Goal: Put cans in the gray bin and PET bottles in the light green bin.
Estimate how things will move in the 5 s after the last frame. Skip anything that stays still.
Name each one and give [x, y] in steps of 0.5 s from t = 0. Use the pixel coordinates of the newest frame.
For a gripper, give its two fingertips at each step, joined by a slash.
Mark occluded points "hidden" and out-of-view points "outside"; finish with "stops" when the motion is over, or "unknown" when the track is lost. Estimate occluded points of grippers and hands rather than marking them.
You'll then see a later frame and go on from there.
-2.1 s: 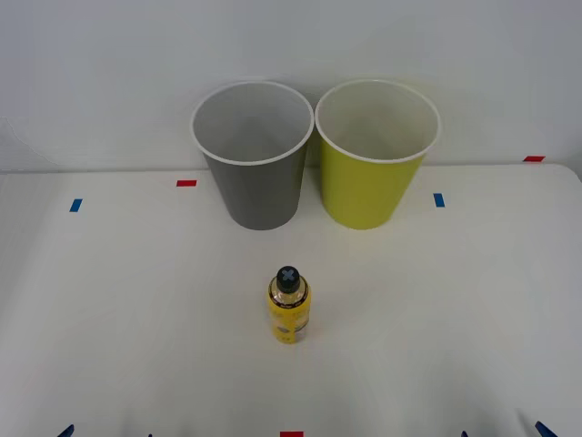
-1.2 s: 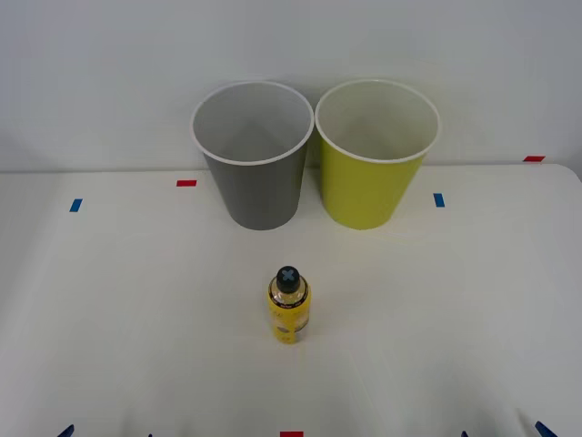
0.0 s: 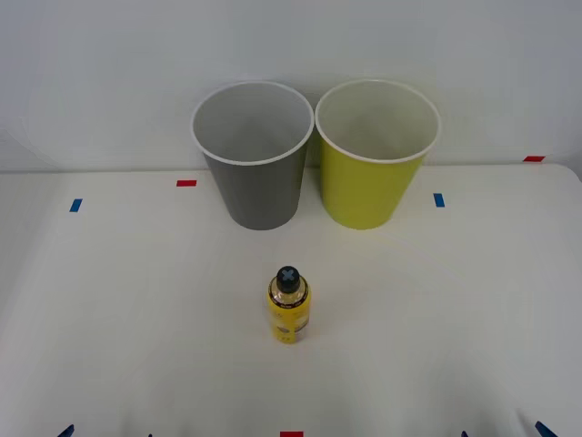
robot's left gripper: outside/[75, 429] [147, 435]/[75, 428] [197, 398]/[132, 373] [233, 379]/[175, 343] [260, 361]/[206, 321] [299, 343]/[248, 303] [310, 313]/[259, 277] [331, 315]/[279, 277] [335, 306]/[283, 270] [322, 295]/[295, 276] [306, 287]/[296, 279]

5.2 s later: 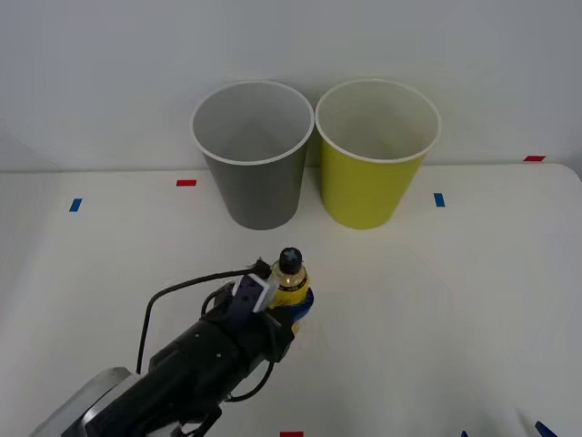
yellow PET bottle with black cap: [288, 293] [266, 245] [245, 197] [273, 124] [321, 59] [379, 29] [399, 32] [397, 63] [392, 106] [387, 150] [379, 161]
robot's left gripper: [303, 284]/[293, 277] [288, 268]/[276, 260] [266, 186]/[252, 180] [291, 111]/[275, 106] [341, 43]/[324, 38] [402, 7]/[386, 3] [427, 9]/[411, 5] [418, 24]/[403, 21] [415, 29]/[399, 25] [451, 34]/[382, 19] [440, 15]/outside

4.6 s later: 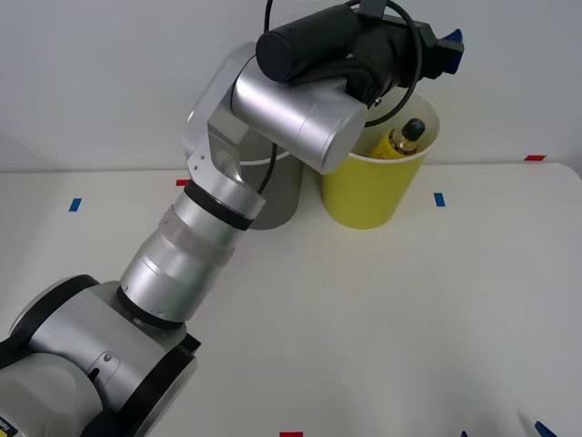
yellow PET bottle with black cap: [386, 158] [377, 161] [369, 164] [364, 165] stops
robot's left gripper: [455, 34]/[384, 19] [427, 16]/outside [305, 75]/[235, 54] [239, 149]/[174, 130] [208, 213]/[142, 197] [200, 244]/[136, 227] [199, 318]/[136, 306] [197, 365]/[133, 354] [185, 399]/[122, 387] [174, 416]/[107, 410] [174, 417]/[107, 410]

